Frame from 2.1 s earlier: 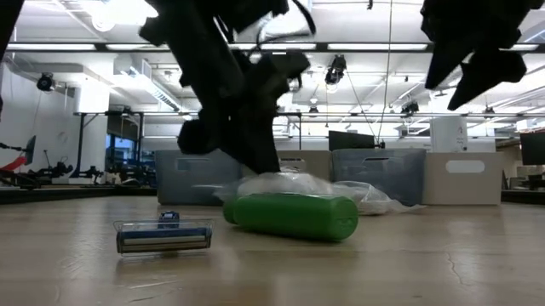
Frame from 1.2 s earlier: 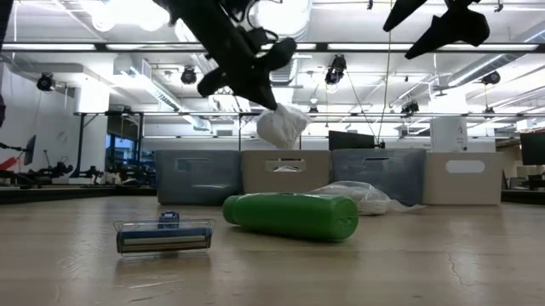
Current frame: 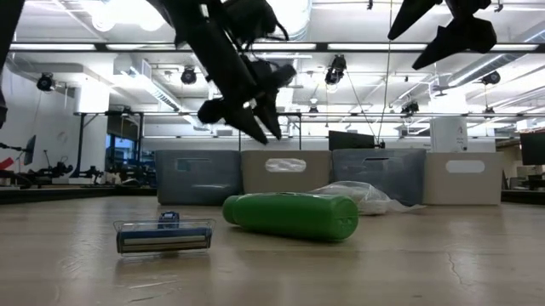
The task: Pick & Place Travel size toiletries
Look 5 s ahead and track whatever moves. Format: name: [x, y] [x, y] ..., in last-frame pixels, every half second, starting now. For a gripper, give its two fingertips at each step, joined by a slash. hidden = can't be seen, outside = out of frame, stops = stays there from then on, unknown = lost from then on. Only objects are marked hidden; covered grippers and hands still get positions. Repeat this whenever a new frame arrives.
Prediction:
translucent vanity pack: [358, 199] [358, 199] [358, 199] [358, 199] [356, 195] [353, 190] [348, 184] [342, 163] [328, 91] [298, 83] [292, 133]
blue disposable razor: [165, 234] [165, 234] [165, 234] [139, 235] [115, 250] [100, 259] stops
small green bottle: [292, 216] [292, 216] [292, 216] [273, 224] [271, 234] [270, 241] stops
robot's left gripper: [266, 141]/[279, 136] [296, 103]/[293, 110] [347, 153]/[339, 171] [369, 191]/[361, 213] [364, 189]/[357, 210] [363, 183]/[360, 202] [371, 160]/[371, 167] [356, 149]/[356, 150] [333, 62]/[333, 62] [293, 76]/[293, 76] [287, 131]/[287, 131]
robot's right gripper: [391, 40]/[414, 68] [399, 42]/[420, 71] [406, 43]/[425, 72] [422, 42]/[438, 68] [421, 46]/[436, 68] [425, 51]/[438, 69] [426, 52]/[439, 70] [429, 55]/[444, 75] [407, 17]/[423, 43] stops

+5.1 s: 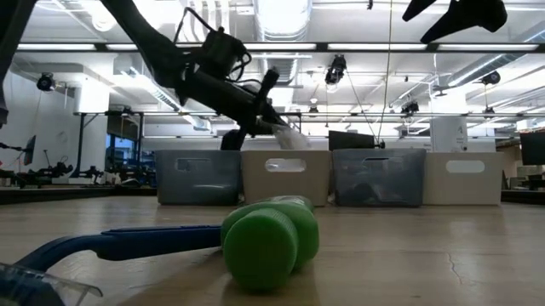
translucent vanity pack: [291, 143] [284, 151] [285, 154] hidden hidden hidden hidden hidden hidden hidden hidden
blue disposable razor: [100, 259] [100, 259] [100, 259] [100, 259] [100, 259] [100, 259] [100, 259] [100, 259] [100, 259] [100, 259] [112, 251]
robot's left gripper: [291, 133]/[291, 133] [273, 155]/[280, 150] [267, 160]/[281, 151] [275, 122]/[286, 109] [292, 72]/[298, 47] [250, 88]/[257, 56] [186, 79]/[185, 31] [166, 102]/[167, 53] [154, 131]/[164, 81] [151, 191]/[171, 142] [104, 259]/[116, 243]
robot's right gripper: [405, 21]/[421, 42] [407, 23]/[421, 40] [407, 24]/[420, 40] [406, 22]/[422, 43] [405, 20]/[423, 44] [409, 24]/[428, 52] [411, 32]/[427, 57] [415, 33]/[429, 56] [420, 35]/[433, 56] [442, 49]/[455, 74] [438, 42]/[455, 74]

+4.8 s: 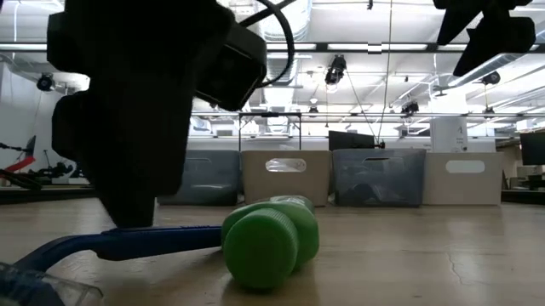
blue disposable razor: [100, 259] [130, 238] [147, 225] [147, 225] [147, 225] [148, 223] [219, 130] [307, 16] [316, 25] [333, 47] [339, 44]
robot's left gripper: [134, 234]/[161, 191] [113, 246]/[116, 245] [150, 173]/[162, 173] [163, 198]/[176, 197] [149, 233]/[159, 234] [155, 233]/[155, 235] [217, 150]/[219, 148] [310, 22]/[312, 17] [317, 35]/[318, 31] [331, 56]/[332, 53] [340, 54]/[341, 50]
robot's right gripper: [442, 46]/[457, 75] [436, 39]/[455, 74] [433, 43]/[450, 74] [433, 47]/[450, 77] [433, 46]/[449, 78] [433, 46]/[449, 78] [432, 44]/[447, 77] outside/[398, 33] outside/[368, 26] [364, 0]/[358, 35] [364, 17]/[361, 41]

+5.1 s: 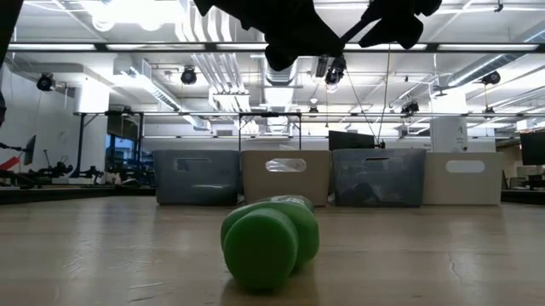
blue disposable razor: [341, 43] [341, 44] [341, 44] [341, 45] [391, 84] [442, 123] [454, 146] hidden hidden hidden hidden
robot's left gripper: [340, 52]/[341, 49] [340, 53]/[341, 50] [340, 54]/[341, 50] [340, 54]/[341, 49] [332, 64]/[340, 46] [307, 86]/[317, 70] [280, 97]/[289, 83] [259, 107]/[268, 93] [214, 149]/[230, 127] [228, 144]/[254, 119] [246, 158]/[283, 126]
robot's right gripper: [365, 22]/[362, 44] [362, 25]/[361, 39] [361, 25]/[361, 33] [362, 26]/[362, 29] [381, 60]/[383, 61] [459, 106]/[462, 106] [442, 146]/[445, 147] [432, 160]/[450, 161] [415, 141]/[442, 148] [448, 132]/[482, 147] [463, 127]/[497, 146]

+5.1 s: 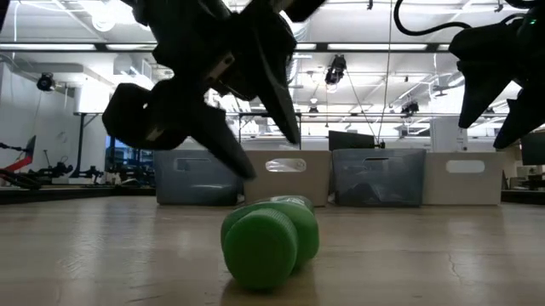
small green bottle: [270, 241] [270, 241] [252, 240] [165, 224] [125, 201] [165, 157] [212, 106] [215, 153] hidden hidden hidden
robot's left gripper: [252, 173]/[294, 140] [227, 227]/[320, 173] [195, 262]/[272, 230] [178, 265]/[219, 253] [144, 186]/[148, 196] [180, 160]/[187, 163] [212, 109]/[226, 106] [212, 152]/[226, 149] [203, 151]/[226, 146] [219, 76]/[237, 55] outside
robot's right gripper: [463, 127]/[496, 146] [466, 129]/[499, 147] [471, 136]/[504, 151] [469, 136]/[503, 151] [468, 135]/[502, 151] [464, 134]/[498, 150] [460, 132]/[495, 148] [459, 132]/[495, 149] [458, 132]/[496, 149] [447, 102]/[461, 121] outside/[436, 34]

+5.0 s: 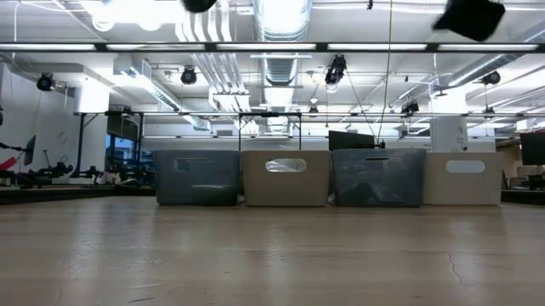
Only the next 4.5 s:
robot's left gripper: outside outside [162, 5]/outside [145, 60]/[129, 24] [145, 74]/[132, 40] stops
robot's right gripper: outside/[436, 34] outside/[451, 0] outside/[453, 23] outside/[452, 25] outside/[446, 38] outside/[447, 40] outside/[439, 44] [458, 24]/[425, 49] [464, 38]/[426, 64] [466, 47]/[428, 76]

